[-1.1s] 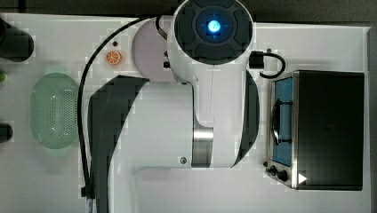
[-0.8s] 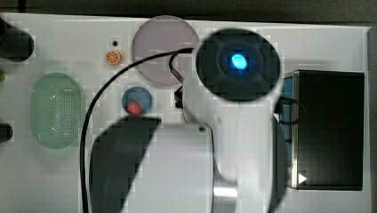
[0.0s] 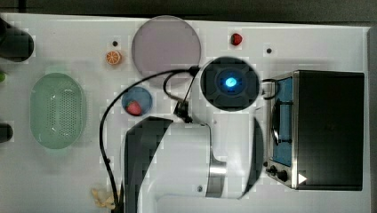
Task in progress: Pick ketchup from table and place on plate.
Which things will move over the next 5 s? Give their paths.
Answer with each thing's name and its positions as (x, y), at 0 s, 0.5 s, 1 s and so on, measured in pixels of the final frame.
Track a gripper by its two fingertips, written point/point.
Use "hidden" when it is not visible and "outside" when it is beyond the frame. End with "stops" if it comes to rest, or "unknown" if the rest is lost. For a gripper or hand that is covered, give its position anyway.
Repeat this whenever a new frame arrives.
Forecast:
red ketchup bottle: (193, 125) (193, 125) (193, 125) (193, 125) (192, 125) (192, 125) (192, 124) (188, 113) (173, 84) (163, 58) (169, 53)
gripper: (222, 128)/(189, 115) (217, 129)/(188, 130) (215, 123)/(187, 126) (212, 128)/(189, 131) (206, 128)/(184, 131) (205, 124)/(188, 126) (208, 127)/(190, 130) (211, 110)/(187, 115) (192, 75)/(166, 80) (182, 59)/(159, 63) (183, 53)/(163, 56)

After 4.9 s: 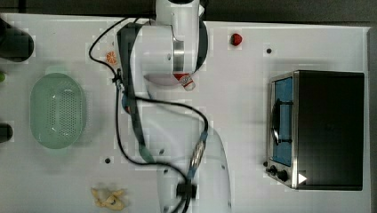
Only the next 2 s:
gripper: (182, 54)/(162, 56) (182, 52)/(164, 54) (183, 51)/(159, 53) (186, 45)/(160, 42) (205, 47)/(172, 32)

